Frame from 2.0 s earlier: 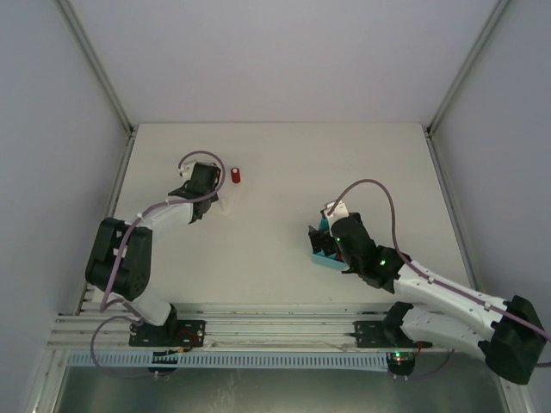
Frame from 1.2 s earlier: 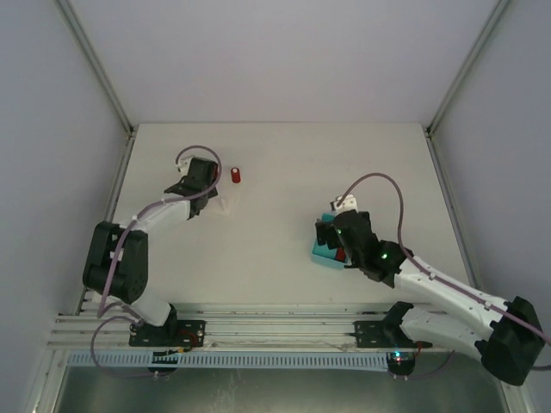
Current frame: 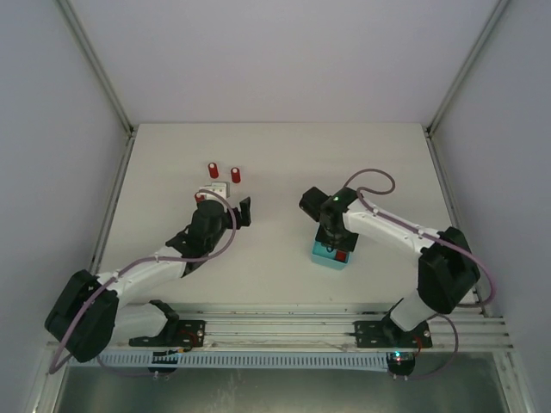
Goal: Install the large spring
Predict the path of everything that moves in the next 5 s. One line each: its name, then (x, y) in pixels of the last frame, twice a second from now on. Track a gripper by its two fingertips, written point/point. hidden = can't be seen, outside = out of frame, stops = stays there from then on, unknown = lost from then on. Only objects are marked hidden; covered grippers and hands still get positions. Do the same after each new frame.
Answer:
large red spring: (342, 252) hidden hidden hidden hidden (324, 212) (303, 214) (294, 219) (292, 220) (291, 220) (286, 218)
robot's left gripper: (219, 198)/(249, 199) (216, 200)/(247, 201) (213, 201)/(244, 202) (210, 200)/(241, 201) (201, 198)/(233, 195) (208, 199)/(239, 196) (243, 193)/(263, 197) (274, 202)/(287, 207) (287, 211)/(297, 216) (290, 213)/(296, 216) (276, 205)/(283, 208)
robot's right gripper: (335, 244)/(345, 247) (334, 256)/(346, 260) (328, 250)/(337, 254) (329, 244)/(339, 247) (333, 237)/(343, 239) (317, 217)/(327, 215) (296, 228)/(304, 222) (288, 229)/(295, 221) (288, 228)/(295, 220) (288, 228)/(295, 221) (282, 233)/(305, 211)

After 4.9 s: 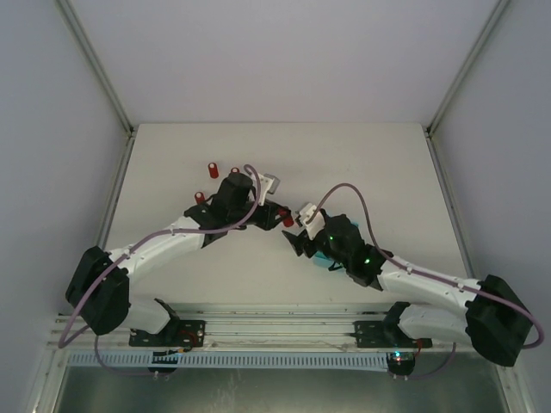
large red spring: (286, 218) hidden hidden hidden hidden hidden hidden (222, 205) stops
robot's left gripper: (283, 209)/(290, 212) (231, 183)/(241, 184) (209, 191)/(219, 190) (214, 195)/(223, 194) (215, 194)/(224, 193) (216, 198)/(225, 198) (212, 187)/(230, 184) (192, 178)/(225, 179) (161, 194)/(193, 191) stops
robot's right gripper: (283, 232)/(302, 213) (299, 202)/(332, 187) (318, 208)/(351, 200) (319, 209)/(353, 201) (319, 210)/(352, 202) (320, 209)/(352, 202) (323, 207)/(356, 201) (350, 178)/(386, 176) (376, 191)/(409, 193) (366, 198)/(396, 200) (367, 196)/(398, 199)

